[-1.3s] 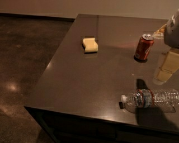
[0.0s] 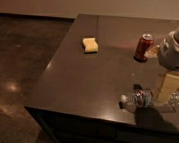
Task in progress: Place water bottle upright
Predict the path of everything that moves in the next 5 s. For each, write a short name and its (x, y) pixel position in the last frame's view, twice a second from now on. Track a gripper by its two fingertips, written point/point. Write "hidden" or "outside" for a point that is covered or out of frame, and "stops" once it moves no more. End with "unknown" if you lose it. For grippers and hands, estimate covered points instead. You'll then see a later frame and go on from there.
clear plastic water bottle: (152, 98) (152, 98) (152, 98) (152, 98) (151, 96) (150, 95) (151, 92) (149, 81) (147, 71) (145, 64) (142, 59)
robot gripper with yellow fingers: (145, 55)/(158, 104) (139, 64)/(153, 113) (137, 69)/(151, 118) (137, 72)/(149, 117) (138, 76)/(147, 111) (139, 81)/(144, 104) (140, 80)/(142, 98) (140, 69)/(140, 86) (142, 59)/(138, 75) (143, 52)/(137, 66) (144, 47)/(135, 60)

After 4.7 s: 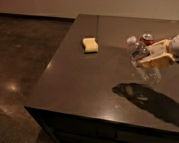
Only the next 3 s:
clear plastic water bottle: (144, 61) (141, 59) (139, 58) (137, 61) (135, 63) (133, 65) (132, 66)
robot gripper with yellow fingers: (143, 50)/(137, 63) (144, 48)/(135, 60) (144, 50)/(135, 60) (143, 53)/(133, 63) (142, 56)/(131, 65) (140, 57)/(130, 68) (139, 56)/(129, 68)

